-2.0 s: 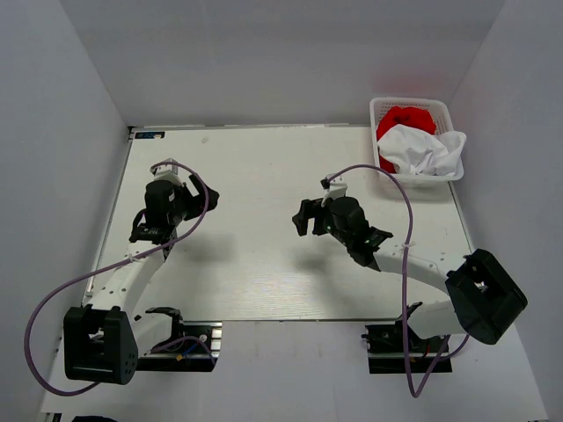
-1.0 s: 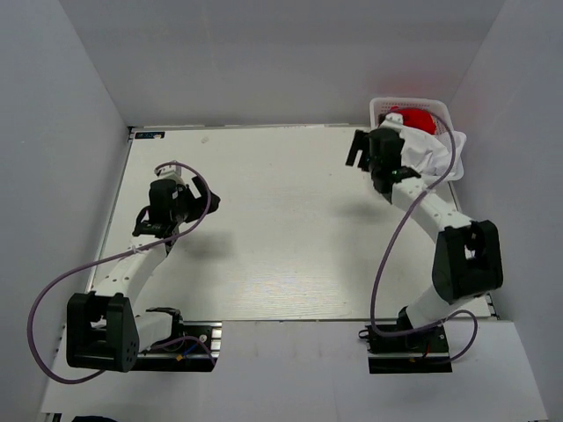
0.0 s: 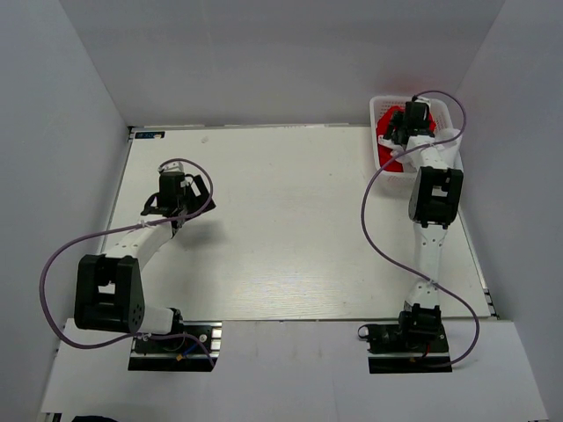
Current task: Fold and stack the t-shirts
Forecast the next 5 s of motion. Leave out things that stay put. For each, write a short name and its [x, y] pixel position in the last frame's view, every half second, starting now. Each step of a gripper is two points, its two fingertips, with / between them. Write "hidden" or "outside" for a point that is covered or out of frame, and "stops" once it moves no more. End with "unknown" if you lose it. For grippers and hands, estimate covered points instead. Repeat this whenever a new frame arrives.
white t-shirt: [422, 151] [423, 150] [422, 99] [383, 73] [333, 154] [318, 189] [315, 199] [315, 199] [306, 206] [297, 209] [296, 209]
red t-shirt: [405, 136] [400, 139] [398, 113] [348, 100] [288, 185] [276, 209] [274, 214] [274, 215] [267, 219] [270, 136] [367, 82]
robot's left gripper: [187, 212]/[212, 202] [187, 212]/[212, 201] [187, 203]/[212, 193] [186, 201]/[211, 191] [185, 202]/[209, 191] [186, 204]/[209, 192] [187, 208]/[211, 196] [186, 208]/[209, 196] [183, 205]/[207, 192] [181, 203]/[204, 190] [184, 208]/[207, 194]
robot's right gripper: [391, 137]/[410, 143] [402, 134]/[405, 134] [424, 42]/[427, 42] [380, 2]/[382, 1] [311, 102]/[315, 101] [299, 195]/[320, 191] [258, 205]/[276, 188] [254, 225]/[267, 209] [243, 215]/[245, 213] [266, 86]/[269, 84] [391, 24]/[395, 24]

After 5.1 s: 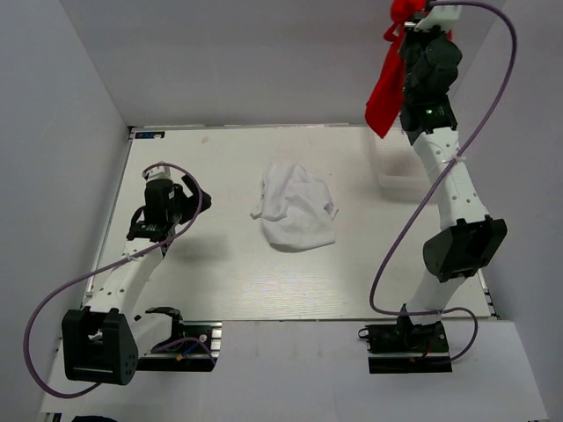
white t-shirt: [296, 209] [296, 209] [296, 209] [296, 209] [296, 209] [296, 209] [295, 202] [298, 176] [298, 155] [287, 147] [292, 94]
red t-shirt: [398, 72] [406, 125] [408, 139] [409, 150] stops
robot's left gripper: [186, 210]/[209, 197] [191, 211]/[214, 198] [202, 210]/[225, 199] [228, 216]/[251, 211] [238, 213]/[258, 210] [262, 214]/[262, 214] [247, 209]/[247, 209] [197, 147]/[197, 147] [134, 86]/[134, 86] [180, 49]/[180, 49] [180, 30]/[180, 30]
robot's right gripper: [416, 17]/[421, 18] [423, 83]/[426, 84] [392, 141]/[416, 149] [347, 144]/[374, 144] [319, 216]/[343, 213] [325, 238]/[348, 237] [330, 223]/[330, 223] [385, 153]/[385, 153] [428, 89]/[428, 89] [370, 47]/[370, 47] [366, 20]/[366, 20]

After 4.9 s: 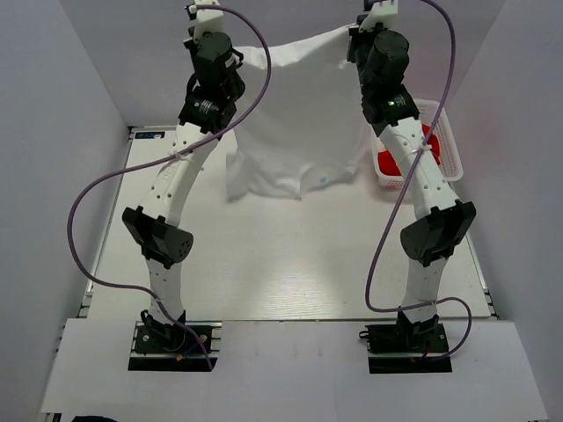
white t-shirt: [299, 119] [278, 108] [273, 179] [273, 195] [273, 195] [273, 197] [273, 203] [270, 202] stops
robot's left gripper: [195, 42]/[195, 42] [155, 109]/[155, 109] [200, 264]/[213, 259] [216, 214]/[244, 204] [223, 198]/[249, 190] [223, 242]/[248, 233] [205, 227]/[227, 213] [205, 175]/[228, 169] [187, 172]/[213, 164] [181, 173]/[204, 164] [189, 157]/[210, 149]
robot's right gripper: [358, 25]/[358, 25] [357, 68]/[357, 68] [339, 213]/[355, 212] [330, 207]/[355, 206] [306, 159]/[329, 157] [305, 155]/[326, 155] [322, 210]/[345, 215] [285, 266]/[306, 258] [290, 202]/[316, 200] [311, 183]/[336, 183] [310, 191]/[333, 190]

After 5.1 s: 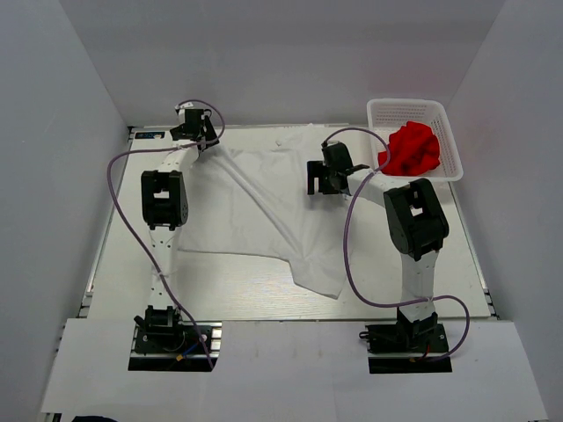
white t-shirt: [267, 204] [265, 200] [265, 200] [267, 198] [270, 198] [270, 199] [270, 199] [270, 199] [270, 198] [269, 192] [269, 184]
robot's left gripper: [188, 151]/[210, 142] [192, 138]/[214, 131] [163, 148]/[188, 134] [173, 216]/[194, 197] [177, 255]/[196, 233] [167, 257]/[181, 240] [179, 237]/[179, 237] [181, 249]/[181, 249] [180, 250]/[180, 250] [180, 216]/[180, 216] [182, 198]/[182, 198]
robot's right gripper: [310, 191]/[334, 190] [310, 189]/[333, 186] [313, 188]/[337, 187] [315, 210]/[339, 213] [319, 209]/[343, 211] [318, 231]/[342, 229] [320, 270]/[346, 264] [322, 291]/[340, 286] [332, 276]/[332, 276] [329, 223]/[329, 223] [333, 191]/[333, 191]

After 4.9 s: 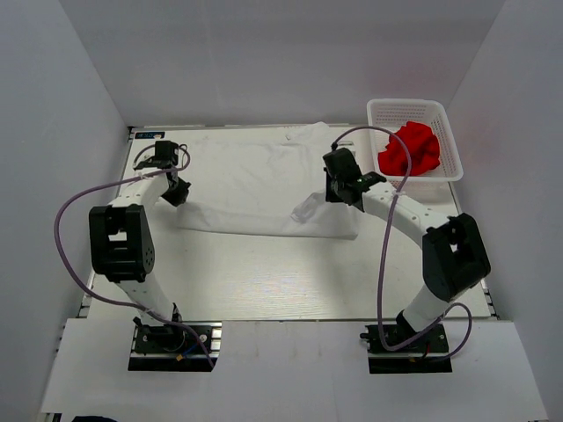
white t-shirt: [269, 185] [268, 180] [268, 180] [268, 180] [269, 215] [268, 222] stops
robot's left gripper: [182, 201]/[182, 201] [175, 202]/[190, 185] [174, 195]/[193, 177] [187, 210]/[207, 193] [179, 249]/[199, 230] [166, 204]/[186, 183] [164, 182]/[181, 166] [166, 184]/[183, 170] [172, 180]/[182, 172] [179, 178]/[179, 178] [181, 180]/[181, 180]
robot's right gripper: [333, 194]/[333, 194] [325, 169]/[331, 169] [322, 195]/[344, 194] [318, 209]/[340, 209] [324, 242]/[348, 242] [316, 184]/[342, 183] [307, 143]/[331, 140] [300, 149]/[322, 143] [296, 154]/[316, 150] [306, 156]/[308, 156] [306, 157]/[306, 157]

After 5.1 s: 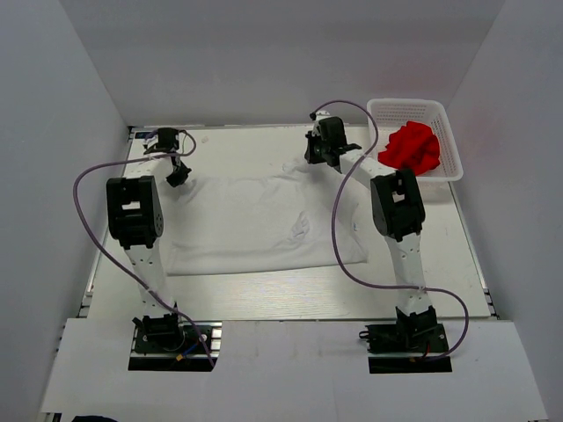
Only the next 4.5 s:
white t-shirt: [268, 222] [268, 223] [267, 224] [267, 230] [266, 236] [266, 238] stops
robot's left gripper: [181, 182]/[181, 182] [172, 174]/[172, 174] [173, 166]/[173, 166] [169, 185]/[169, 185] [167, 210]/[167, 210] [158, 253]/[172, 230] [157, 217]/[170, 191] [180, 220]/[197, 199] [180, 215]/[198, 195] [183, 225]/[202, 206]
robot's right gripper: [306, 156]/[306, 156] [309, 159]/[309, 159] [311, 159]/[311, 159] [317, 176]/[317, 176] [320, 198]/[320, 198] [317, 236]/[330, 233] [299, 221]/[319, 214] [276, 243]/[292, 235] [281, 237]/[299, 227] [290, 253]/[308, 244]

